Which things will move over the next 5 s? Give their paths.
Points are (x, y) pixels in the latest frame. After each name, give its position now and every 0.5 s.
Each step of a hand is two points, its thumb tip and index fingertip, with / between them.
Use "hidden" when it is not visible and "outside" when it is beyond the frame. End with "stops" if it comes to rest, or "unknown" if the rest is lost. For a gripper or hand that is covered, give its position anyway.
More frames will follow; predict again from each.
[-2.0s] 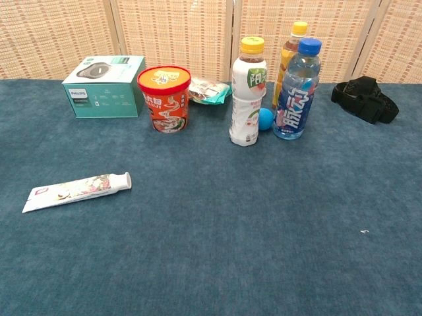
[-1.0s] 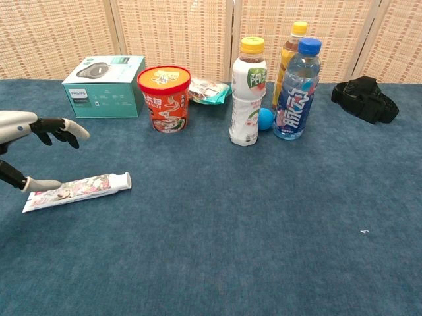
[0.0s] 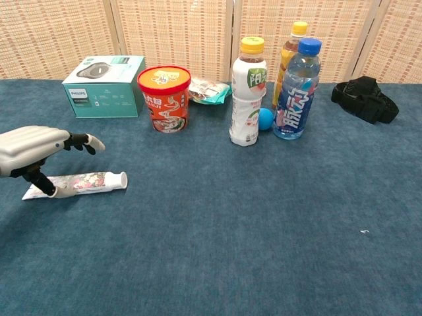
white floral toothpaste tube: (76, 184) (75, 180) (75, 179) (76, 177) (76, 175) (80, 160) (96, 133) (111, 117) (117, 115) stops
left robot hand: (75, 192)/(104, 149) (68, 190)/(93, 155) (70, 191)/(87, 167) (74, 183)/(87, 168) (76, 181)/(87, 166) (81, 165)/(90, 151) (92, 138)/(102, 121) (105, 123)/(116, 106) (112, 120)/(123, 104) stops
right robot hand: outside outside outside outside outside outside outside (396, 16)/(359, 27) (331, 44)/(286, 45) (275, 92)/(247, 48) (254, 97)/(223, 40)

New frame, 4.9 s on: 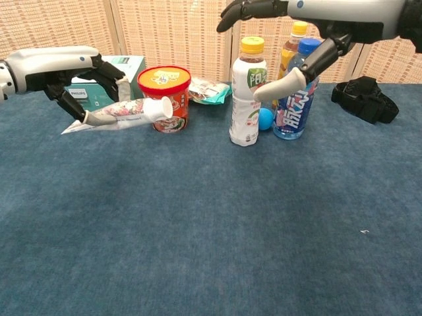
white floral toothpaste tube: (119, 115) (118, 113) (124, 112) (130, 110) (132, 108) (127, 106) (127, 110) (126, 110) (123, 109) (121, 106) (122, 103)
left robot hand: (115, 119)/(125, 103) (113, 118)/(123, 101) (120, 117)/(129, 99) (125, 115)/(135, 97) (128, 113)/(137, 95) (125, 110)/(134, 93) (124, 114)/(133, 96) (124, 114)/(132, 96) (123, 111)/(131, 96) (123, 106)/(131, 93) (122, 102)/(130, 91)
right robot hand: (256, 96)/(219, 30) (245, 103)/(240, 77) (213, 111)/(204, 76) (190, 121)/(181, 81) (181, 130)/(173, 90) (184, 132)/(176, 94) (174, 128)/(169, 90) (172, 132)/(168, 94) (179, 138)/(173, 100) (184, 143)/(177, 106) (187, 148)/(179, 110)

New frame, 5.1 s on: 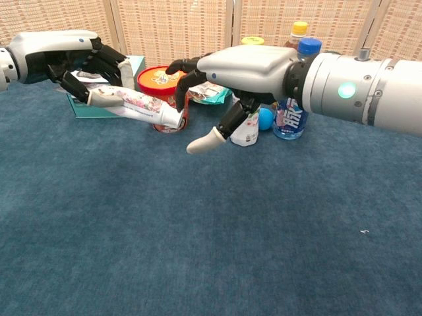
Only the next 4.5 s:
white floral toothpaste tube: (122, 102) (120, 100) (119, 94) (119, 91) (119, 98) (125, 125) (134, 154) (127, 192) stops
left robot hand: (122, 101)/(129, 91) (120, 98)/(126, 88) (120, 92)/(125, 82) (118, 89)/(124, 79) (118, 96)/(123, 86) (122, 121)/(130, 112) (118, 128)/(135, 125) (79, 105)/(104, 98) (4, 89)/(28, 73) outside
right robot hand: (188, 149)/(179, 111) (191, 154)/(184, 117) (193, 158)/(185, 120) (194, 165)/(186, 126) (198, 156)/(189, 116) (224, 115)/(213, 76) (255, 89)/(242, 54) (289, 75)/(273, 38) outside outside

